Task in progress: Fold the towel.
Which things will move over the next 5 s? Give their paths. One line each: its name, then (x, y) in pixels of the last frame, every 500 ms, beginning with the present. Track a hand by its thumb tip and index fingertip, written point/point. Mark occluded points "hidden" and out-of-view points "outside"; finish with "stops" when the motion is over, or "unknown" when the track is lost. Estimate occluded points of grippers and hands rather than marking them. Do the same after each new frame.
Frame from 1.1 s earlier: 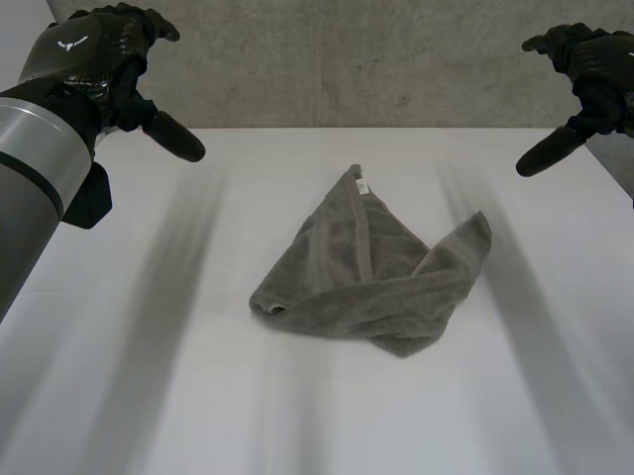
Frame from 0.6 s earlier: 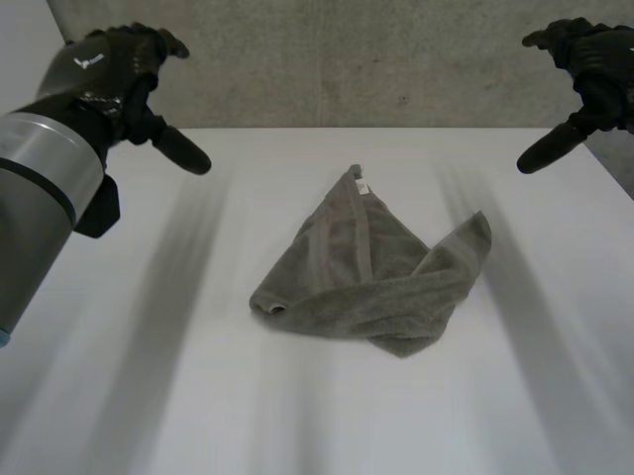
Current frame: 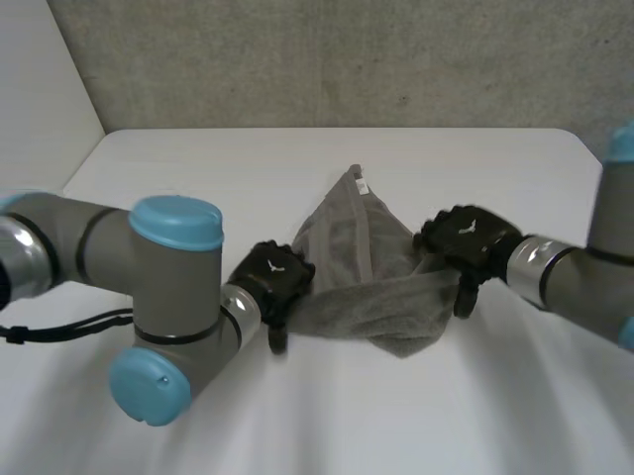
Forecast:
gray towel: (369, 274) (360, 281) (341, 175) (353, 55) (337, 254) (336, 254) (335, 254) (334, 248) (336, 249) (355, 101) (356, 130)
left five-fingered robot hand: (278, 349)/(312, 269) (266, 285)/(286, 249) (242, 134)/(252, 106) (219, 103)/(231, 67) (251, 371)/(273, 277) (241, 354)/(254, 268) (230, 337)/(234, 260) (225, 308)/(225, 258) (204, 308)/(209, 279) outside (182, 216)/(189, 193)
right five-fingered robot hand: (462, 314)/(416, 242) (458, 258)/(427, 225) (471, 138)/(450, 114) (508, 120)/(479, 73) (499, 303)/(446, 222) (505, 307)/(470, 250) (510, 311)/(494, 277) (522, 284)/(517, 263) (536, 269)/(524, 248) outside (517, 222)/(507, 201)

